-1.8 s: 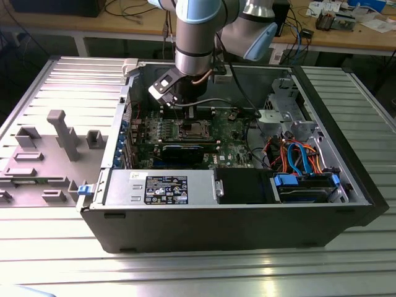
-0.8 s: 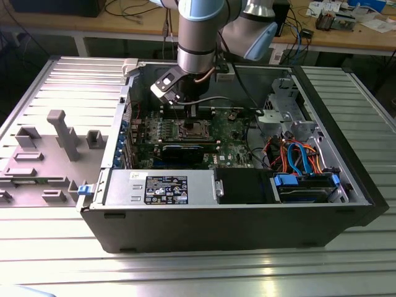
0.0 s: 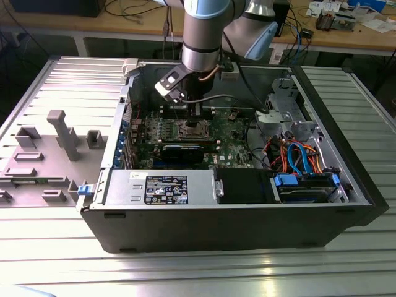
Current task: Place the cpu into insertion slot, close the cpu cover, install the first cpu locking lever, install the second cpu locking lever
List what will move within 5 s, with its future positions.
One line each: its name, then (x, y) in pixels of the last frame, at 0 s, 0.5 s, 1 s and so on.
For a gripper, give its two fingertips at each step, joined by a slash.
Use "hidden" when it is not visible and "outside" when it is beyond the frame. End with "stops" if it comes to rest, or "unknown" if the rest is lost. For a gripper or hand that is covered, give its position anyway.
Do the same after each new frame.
gripper: (191, 133)/(191, 133) (191, 131)/(191, 131) (192, 129)/(192, 129) (192, 127)/(192, 126) (192, 125)/(192, 125) (192, 123)/(192, 122) (192, 120)/(192, 120) stops

